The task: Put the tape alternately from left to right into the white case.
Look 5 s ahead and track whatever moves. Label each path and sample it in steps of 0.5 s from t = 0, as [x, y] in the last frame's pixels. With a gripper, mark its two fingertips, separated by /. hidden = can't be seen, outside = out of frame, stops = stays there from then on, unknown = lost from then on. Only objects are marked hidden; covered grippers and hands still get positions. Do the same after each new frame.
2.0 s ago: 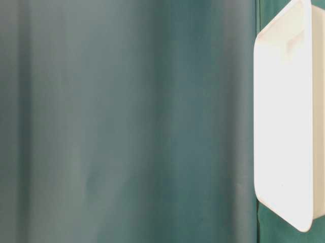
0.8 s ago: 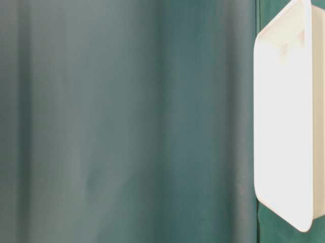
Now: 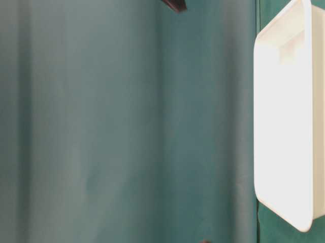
robot's left gripper: outside [242, 215]/[252, 234] [257, 211]/[271, 228] [257, 211]/[272, 228] [257, 211]/[272, 228] [258, 212]/[274, 228] [264, 217]/[280, 234] [270, 223]/[289, 242] [272, 224]/outside [274, 226]/outside [274, 226]/outside
robot's right gripper: outside/[185, 11] [244, 26]/[230, 45] [264, 33]/[245, 50] [272, 23]/[250, 47] outside/[270, 27] outside/[310, 21] outside outside outside outside outside

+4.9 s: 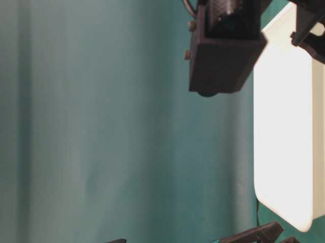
blue tape roll: hidden hidden hidden [324, 100] [294, 100] [280, 97] [275, 102] [278, 105] [295, 104] [302, 103] [302, 103]
robot's right gripper: outside outside outside outside [303, 102]/[299, 101] [281, 101]/[278, 100] [283, 109]/[280, 108] [285, 113]/[276, 109] [294, 114]/[271, 106] [290, 109]/[265, 105] [318, 70]/[283, 84]

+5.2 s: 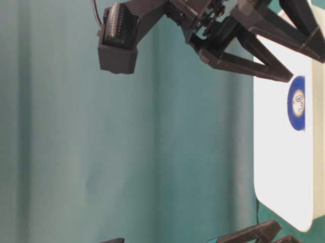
red tape roll: hidden hidden hidden hidden hidden hidden hidden hidden [309, 202] [278, 193] [263, 184]
robot's left gripper: [271, 224]/outside [284, 223]/outside [324, 216]/outside outside outside outside outside outside [323, 216]/outside [285, 196]/[294, 203] [252, 181]/[259, 182]
robot's right gripper: [323, 59]/[286, 76] [323, 60]/[286, 77] [324, 58]/[288, 75] outside/[290, 73] outside/[290, 73] outside/[290, 73] outside/[290, 74] outside/[292, 71] stops

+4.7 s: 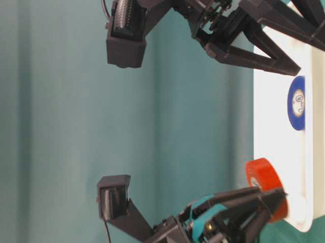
red tape roll: [267, 190] [261, 181] [255, 171] [274, 164] [288, 160] stops
robot's left gripper: [268, 188]/[275, 191] [256, 179]/[263, 180] [257, 168]/[264, 168] [264, 161]/[271, 161] [256, 162]/[281, 161] [249, 163]/[274, 163] [243, 175]/[272, 189] [268, 209]/[298, 231] [270, 213]/[300, 236] stops
robot's right gripper: outside/[293, 71] outside/[292, 73] outside/[291, 74] outside/[291, 74] outside/[292, 73] outside/[294, 72] outside/[294, 72] outside/[294, 71] outside/[293, 73] outside/[300, 68] outside/[324, 33]

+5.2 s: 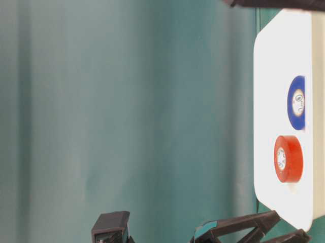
yellow tape roll: hidden hidden hidden hidden hidden hidden hidden hidden [316, 16] [299, 49] [272, 87]
robot's left gripper: [270, 213]/[300, 237] [266, 208]/[295, 230] [264, 204]/[292, 224] [266, 206]/[296, 228] [272, 211]/[302, 234] [273, 212]/[304, 235] [274, 212]/[305, 236] stops
robot's right gripper: outside outside outside outside outside outside outside outside [323, 2]/[318, 8] [284, 62]/[280, 64] [258, 94]/[255, 93]

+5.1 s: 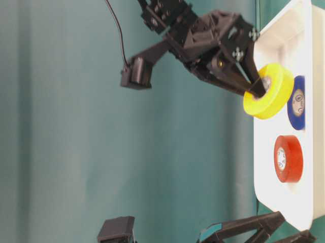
yellow tape roll: [269, 91] [257, 107] [261, 106] [278, 109] [285, 111] stops
robot's left gripper: [275, 214]/[306, 237] [277, 216]/[309, 240] [276, 216]/[308, 240] [277, 216]/[309, 240] [276, 216]/[308, 240] [277, 216]/[309, 240] [276, 215]/[309, 240] [277, 216]/[309, 240] [279, 205]/[315, 236] outside outside
robot's right gripper: [257, 96]/[254, 95] [246, 110]/[244, 109] [251, 108]/[249, 107] [257, 112]/[244, 103] [263, 110]/[246, 98] [265, 96]/[245, 91] [286, 69]/[258, 78] [309, 45]/[274, 65] [310, 44]/[274, 65] [314, 40]/[278, 61] [321, 32]/[284, 55]

